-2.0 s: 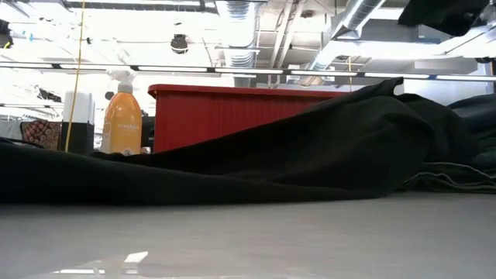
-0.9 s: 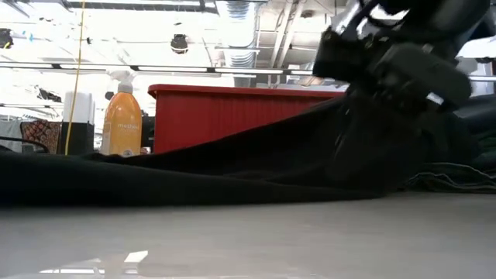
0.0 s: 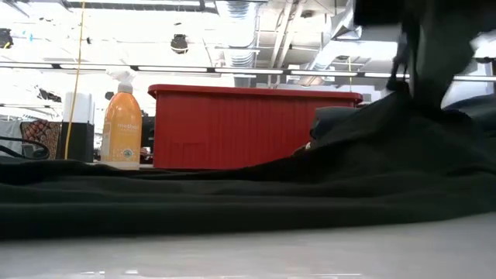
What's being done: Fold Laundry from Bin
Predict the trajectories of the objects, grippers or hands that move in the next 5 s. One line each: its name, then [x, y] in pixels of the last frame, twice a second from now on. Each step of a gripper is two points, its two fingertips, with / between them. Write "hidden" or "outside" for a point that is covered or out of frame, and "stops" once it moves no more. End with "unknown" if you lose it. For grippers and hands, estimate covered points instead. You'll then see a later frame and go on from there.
black pants: [271, 186] [271, 192] [263, 211] [258, 213] [252, 216] [248, 217] [248, 217] [251, 209] [255, 204] [250, 201] [249, 198]
left gripper: outside outside outside outside outside [25, 137]/[6, 131] [48, 169]/[19, 167] [44, 170]/[23, 169] [35, 170]/[23, 169] [101, 136]/[95, 134] [107, 130]/[102, 126]
right gripper: [419, 112]/[428, 114] [462, 151]/[471, 153] outside outside outside [475, 151]/[493, 151] [482, 169]/[494, 169] outside outside outside outside

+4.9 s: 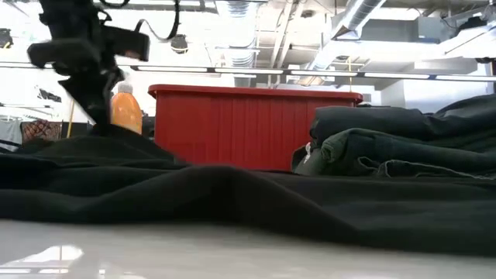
black pants: [248, 198] [254, 195] [258, 194] [259, 196] [258, 197] [256, 198] [259, 198] [260, 198] [260, 198] [267, 195] [271, 194]
left gripper: [108, 129]/[102, 126] [104, 131]/[98, 122] [81, 155]/[69, 146] [52, 180]/[36, 173] [39, 173]/[27, 167] [27, 165]/[18, 162] [95, 96]/[60, 86] [121, 89]/[76, 75] [122, 90]/[76, 75] stops

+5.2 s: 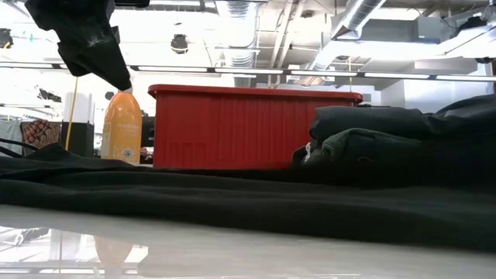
black pants: [271, 195] [263, 198] [263, 198] [263, 198] [263, 199] [262, 199] [262, 199] [262, 199] [261, 199] [257, 197] [256, 196]
left gripper: [126, 90]/[79, 76] [124, 90]/[78, 76] [122, 90]/[76, 76] [121, 89]/[74, 75] [127, 82]/[82, 72] [163, 73]/[126, 71] [185, 151]/[154, 132] [173, 173]/[153, 166] [171, 171]/[161, 168] [176, 165]/[169, 163] [176, 153]/[169, 151]

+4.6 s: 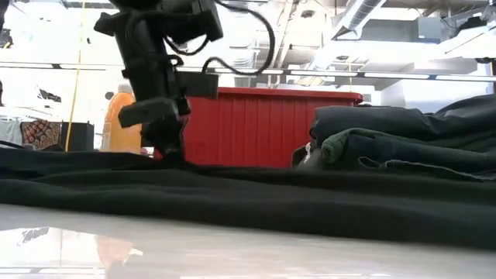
black pants: [256, 196] [256, 196] [256, 196] [256, 197] [253, 206] [252, 214] [252, 214] [252, 212] [252, 210] stops
left gripper: [177, 164]/[171, 162] [176, 150]/[169, 148] [176, 136]/[167, 134] [122, 155]/[104, 146] [35, 178]/[25, 167] outside outside outside outside outside outside

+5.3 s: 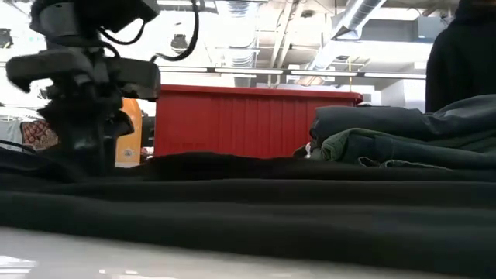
left gripper: [102, 182]/[91, 178] [66, 141]/[49, 134] [73, 145]/[58, 140] [90, 160]/[80, 158] [83, 157]/[70, 154] [90, 142]/[83, 140] [84, 153]/[78, 151] [84, 152]/[79, 149] [84, 150]/[79, 148] [88, 144]/[80, 144] [95, 139]/[81, 143]
right gripper: outside outside outside outside outside outside [321, 85]/[422, 78] [283, 129]/[398, 121] [245, 172]/[375, 164] [229, 159]/[353, 154] [239, 116]/[320, 115]

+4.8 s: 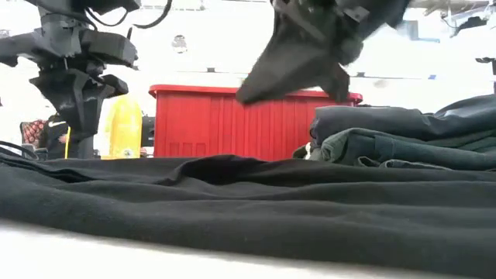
left gripper: [95, 135]/[80, 139] [96, 146]/[83, 147] [96, 155]/[83, 154] [92, 159]/[81, 159] [90, 161]/[82, 160] [95, 159]/[90, 158] [103, 161]/[97, 158] [91, 166]/[84, 165] [95, 138]/[81, 125] [117, 111]/[85, 82] [108, 105]/[71, 78]
right gripper: [239, 101]/[343, 101] [239, 139]/[286, 136] [239, 160]/[251, 158] [240, 158]/[248, 158] [247, 160]/[254, 161] [261, 158]/[269, 160] [289, 153]/[298, 156] [323, 160]/[336, 165] [310, 141]/[322, 146] outside outside

